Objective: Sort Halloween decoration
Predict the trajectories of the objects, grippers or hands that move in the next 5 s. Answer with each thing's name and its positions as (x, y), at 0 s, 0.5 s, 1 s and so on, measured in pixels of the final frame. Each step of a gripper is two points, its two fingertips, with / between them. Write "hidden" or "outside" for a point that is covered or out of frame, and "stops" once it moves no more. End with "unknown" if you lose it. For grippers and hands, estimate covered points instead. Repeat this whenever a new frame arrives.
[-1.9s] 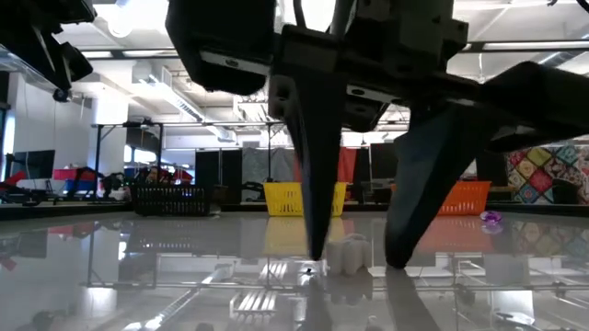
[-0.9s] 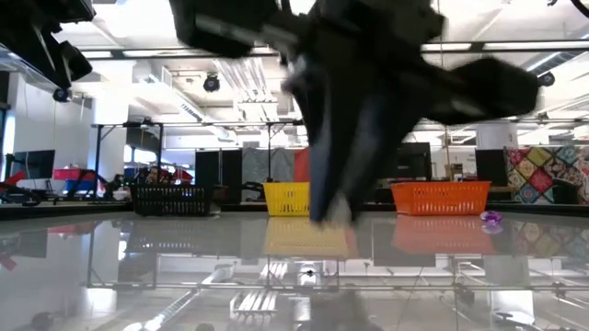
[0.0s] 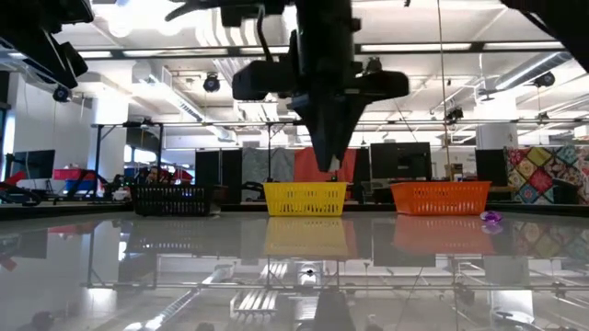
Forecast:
small white skull: (333, 163) (339, 151) (358, 157) (384, 154) (417, 146) (423, 169) hidden hidden hidden hidden hidden
robot's left gripper: (72, 85)/(62, 74) (60, 89)/(51, 79) (58, 82)/(50, 71) (53, 92)/(46, 83) (52, 91)/(45, 81) (52, 91)/(46, 81) (63, 93)/(60, 84) (74, 98)/(74, 91) (70, 112)/(71, 103) (54, 122)/(57, 113) outside
robot's right gripper: (335, 160)/(336, 160) (339, 154)/(340, 154) (362, 160)/(362, 160) (372, 150)/(373, 150) (418, 145)/(418, 145) (421, 173)/(422, 173) (426, 186)/(434, 184) (420, 183)/(430, 180) (400, 149)/(408, 149) (392, 131)/(400, 132) (391, 131)/(400, 132)

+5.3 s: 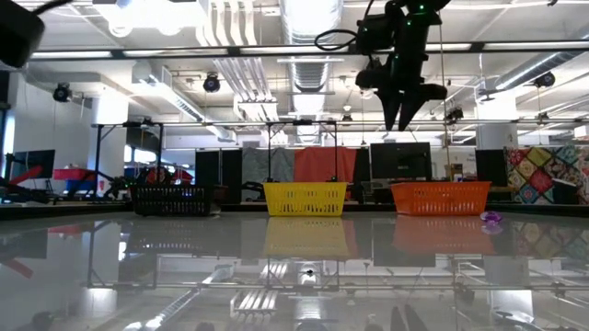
small purple decoration: hidden hidden hidden hidden hidden hidden hidden hidden (36, 134) (103, 150) (157, 168)
robot's left gripper: outside outside outside outside outside outside outside outside (34, 128)/(34, 128) (139, 143)/(139, 143) (161, 161)/(161, 161)
robot's right gripper: (390, 130)/(400, 132) (384, 127)/(396, 130) (380, 123)/(391, 126) (379, 122)/(390, 126) stops

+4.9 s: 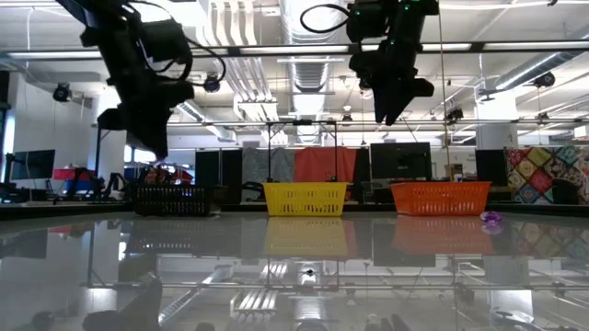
robot's left gripper: (162, 155)/(162, 155) (173, 176)/(173, 176) (169, 167)/(174, 166) (159, 135)/(164, 132) (146, 115)/(150, 110) (138, 104)/(140, 99) (136, 104)/(137, 99) (136, 105)/(137, 99) (111, 101)/(109, 94) (43, 84)/(34, 74) outside
robot's right gripper: (379, 122)/(387, 125) (378, 122)/(384, 125) (377, 122)/(383, 125) (327, 102)/(329, 110) (250, 55)/(252, 68) (202, 47)/(207, 65) (182, 45)/(191, 65) outside/(174, 17) outside outside/(177, 5) outside

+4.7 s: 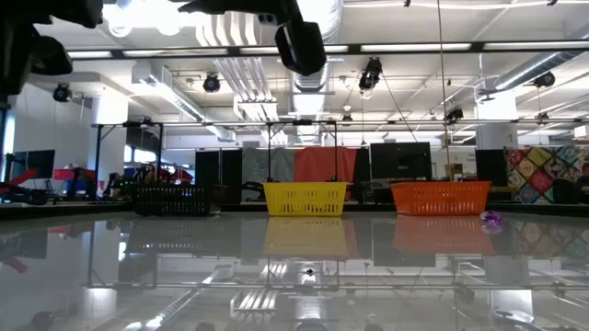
robot's left gripper: (15, 86)/(4, 75) outside outside outside outside outside outside outside outside outside outside

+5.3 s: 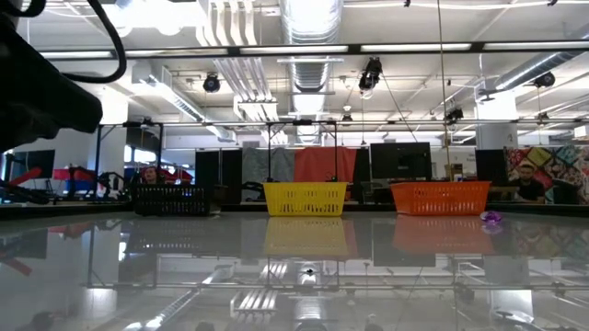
small white skull: hidden hidden hidden (6, 189) (121, 81) hidden hidden hidden hidden (233, 2) (236, 6)
robot's left gripper: outside outside outside outside (120, 85)/(120, 85) (207, 7)/(207, 7) outside outside outside outside outside

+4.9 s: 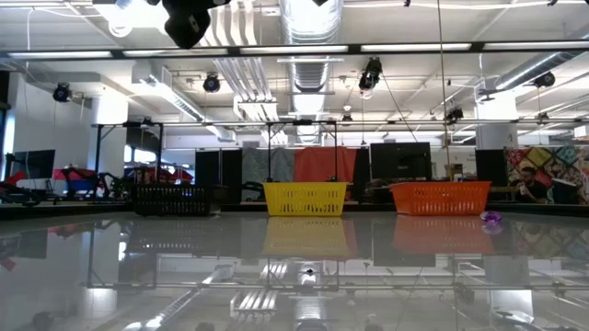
small white skull: (234, 2) (245, 23) (330, 84) (385, 116) (415, 147) hidden hidden hidden hidden hidden hidden
robot's left gripper: outside outside (213, 21)/(205, 4) (200, 35)/(193, 21) (184, 39)/(179, 27) (174, 55)/(170, 45) (176, 58)/(174, 49) (171, 71)/(172, 66) (162, 69)/(162, 64) (150, 60)/(148, 53) (147, 61)/(145, 54)
robot's right gripper: outside (250, 11)/(250, 11) (327, 73)/(327, 73) (382, 108)/(382, 108) (413, 143)/(413, 143) (434, 177)/(434, 177) (433, 181)/(436, 180) (433, 160)/(438, 158) (449, 142)/(457, 142) (466, 174)/(475, 174) (490, 203)/(500, 202)

